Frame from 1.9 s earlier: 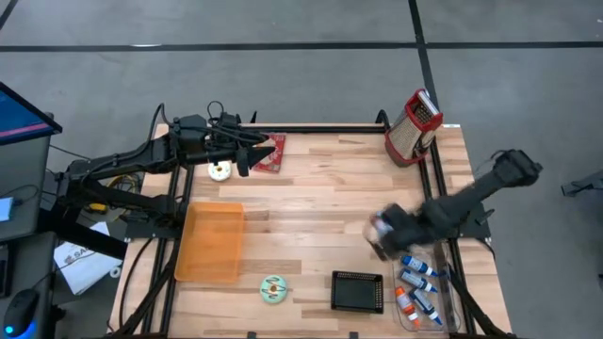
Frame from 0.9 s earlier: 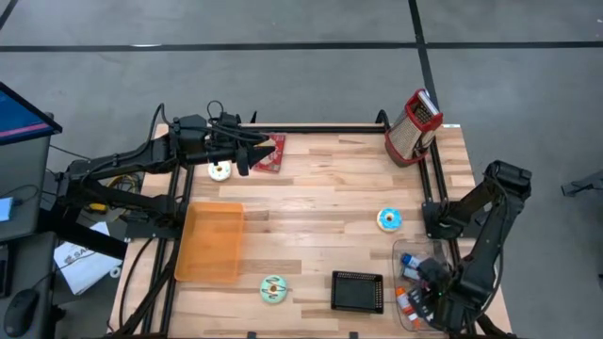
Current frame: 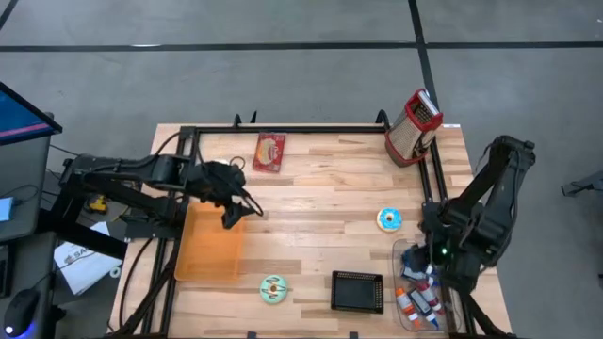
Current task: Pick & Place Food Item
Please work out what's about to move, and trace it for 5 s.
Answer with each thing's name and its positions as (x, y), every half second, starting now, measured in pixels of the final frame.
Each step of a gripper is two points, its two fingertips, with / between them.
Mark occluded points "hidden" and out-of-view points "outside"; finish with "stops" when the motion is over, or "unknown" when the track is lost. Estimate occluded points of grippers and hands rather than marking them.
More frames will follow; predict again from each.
red food box: (269, 152) (269, 152) (269, 152) (269, 152) (269, 152) (269, 152) (270, 152) (270, 152) (267, 163) (246, 189) (219, 215)
robot's left gripper: (250, 195)/(255, 210) (248, 195)/(260, 203) (272, 170)/(282, 174) (253, 158)/(261, 170) (265, 169)/(268, 183) (270, 163)/(270, 176) (271, 161)/(272, 173) (273, 171)/(273, 172) (272, 174)/(272, 174) (243, 191)/(243, 191) (212, 217)/(212, 217)
robot's right gripper: (403, 257)/(411, 253) (377, 221)/(384, 218) (367, 202)/(374, 200) (326, 184)/(331, 184) (342, 161)/(346, 163) (356, 158)/(360, 160) (357, 161)/(360, 162) (357, 162)/(360, 164) (357, 164)/(359, 166) (357, 161)/(359, 162) (357, 160)/(359, 161)

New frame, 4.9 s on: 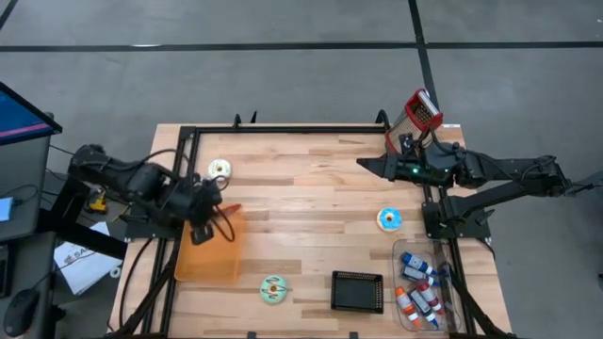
red food box: (220, 213) (212, 226) (212, 230) (213, 234) stops
robot's left gripper: (216, 213)/(216, 213) (207, 223)/(207, 223) (207, 234)/(209, 242) (217, 175)/(226, 176) (208, 159)/(218, 162) (206, 163)/(217, 166) (207, 174)/(217, 175) (206, 168)/(217, 168) (205, 169)/(216, 168) (208, 172)/(218, 170) (220, 168)/(222, 168)
robot's right gripper: (357, 160)/(359, 161) (356, 161)/(359, 162) (355, 165)/(358, 166) (355, 164)/(358, 164) (355, 164)/(357, 164) (357, 167)/(358, 166) stops

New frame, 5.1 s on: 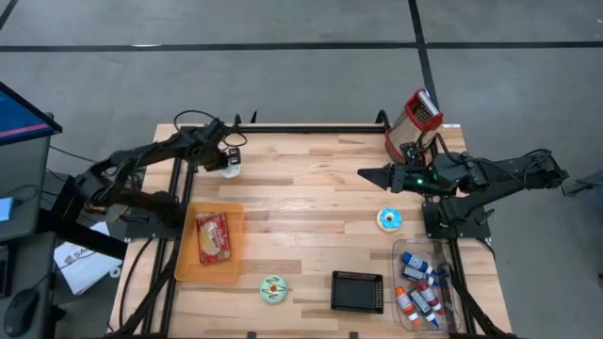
white frosted donut: (229, 167) (269, 200) (295, 235) (320, 273) (334, 288) (338, 289) (340, 290) (346, 291) (359, 295) (367, 297) (367, 297)
robot's left gripper: (224, 168)/(226, 168) (268, 198)/(269, 198) (294, 230)/(295, 231) (320, 264)/(321, 266) (336, 291)/(337, 293) (333, 283)/(335, 284) (332, 279)/(337, 286) (332, 279)/(338, 288) (332, 272)/(338, 281) (346, 277)/(351, 286) (280, 280)/(284, 291)
robot's right gripper: (358, 172)/(359, 171) (358, 172)/(359, 172) (361, 190)/(362, 190) (384, 238)/(383, 234) (403, 264)/(400, 257) (399, 272)/(396, 264) (397, 275)/(395, 267) (397, 275)/(395, 267) (399, 276)/(396, 268) (400, 276)/(397, 268) (392, 276)/(390, 268)

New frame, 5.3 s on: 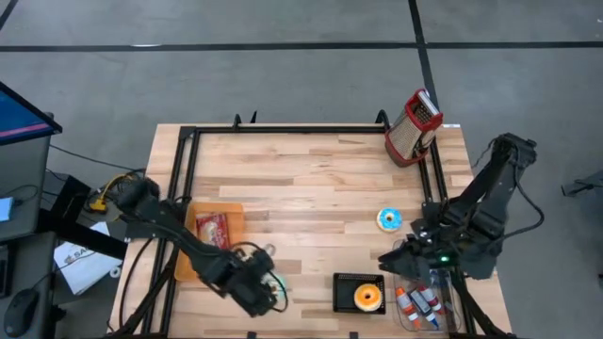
green frosted donut: (273, 289) (273, 289) (274, 290) (275, 291) (288, 271) (304, 252) (312, 243) (312, 242) (313, 242) (318, 250) (338, 272)
robot's left gripper: (261, 277)/(268, 289) (244, 273)/(249, 281) (263, 272)/(267, 282) (268, 278)/(271, 288) (279, 270)/(280, 273) (301, 244)/(302, 247) (306, 237)/(307, 240) (307, 236)/(308, 239) (307, 238)/(308, 240) (297, 247)/(300, 255) (279, 245)/(280, 259)
robot's right gripper: (381, 267)/(381, 260) (339, 273)/(341, 268) (332, 264)/(334, 259) (332, 264)/(334, 259) (332, 265)/(335, 260) (331, 259)/(334, 251) (325, 248)/(331, 238) (312, 250)/(319, 240) (313, 251)/(317, 244) (317, 252)/(318, 249) (348, 280)/(348, 275)

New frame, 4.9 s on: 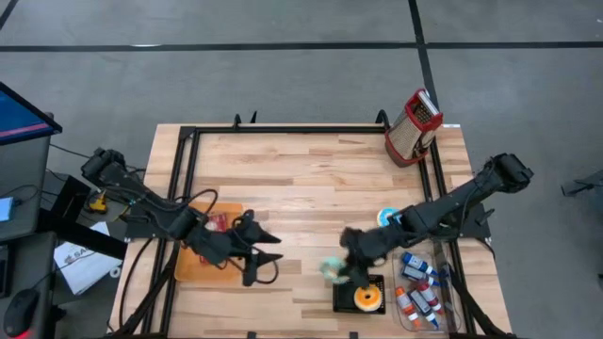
green frosted donut: (334, 269) (353, 281) (359, 288) (361, 285) (359, 287) stops
robot's left gripper: (282, 242)/(284, 255) (281, 258)/(282, 270) (286, 259)/(288, 269) (287, 258)/(288, 268) (287, 258)/(289, 268) (287, 258)/(289, 267) (287, 256)/(289, 265) (288, 253)/(290, 263) (286, 259)/(287, 268) stops
robot's right gripper: (335, 273)/(336, 269) (368, 282)/(365, 277) (365, 284)/(361, 280) (370, 284)/(367, 279) (374, 289)/(367, 278) (374, 287)/(368, 275) (369, 253)/(373, 240) (366, 218)/(375, 210) (370, 221)/(381, 214) (373, 221)/(385, 216) (374, 225)/(386, 220)

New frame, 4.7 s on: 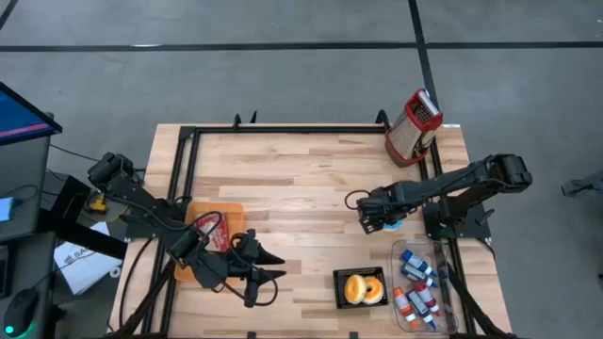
blue frosted donut: (389, 219) (389, 219) hidden (352, 244) (350, 258) (348, 272) (348, 283) (352, 281) (350, 284) (340, 287) (340, 287)
robot's left gripper: (286, 262)/(287, 272) (286, 262)/(287, 272) (286, 262)/(287, 272) (286, 262)/(287, 271) (286, 262)/(287, 272) (284, 267)/(285, 277) (284, 267)/(285, 277) (284, 267)/(285, 277) (284, 265)/(285, 275) (284, 265)/(285, 275) (291, 276)/(293, 283)
robot's right gripper: (376, 223)/(388, 218) (375, 226)/(387, 221) (369, 227)/(373, 226) (348, 241)/(350, 241) (339, 279)/(340, 280) (342, 282)/(344, 282) (344, 284)/(346, 284) (350, 281)/(354, 280) (351, 288)/(357, 287) (364, 298)/(373, 295) (369, 286)/(379, 280)

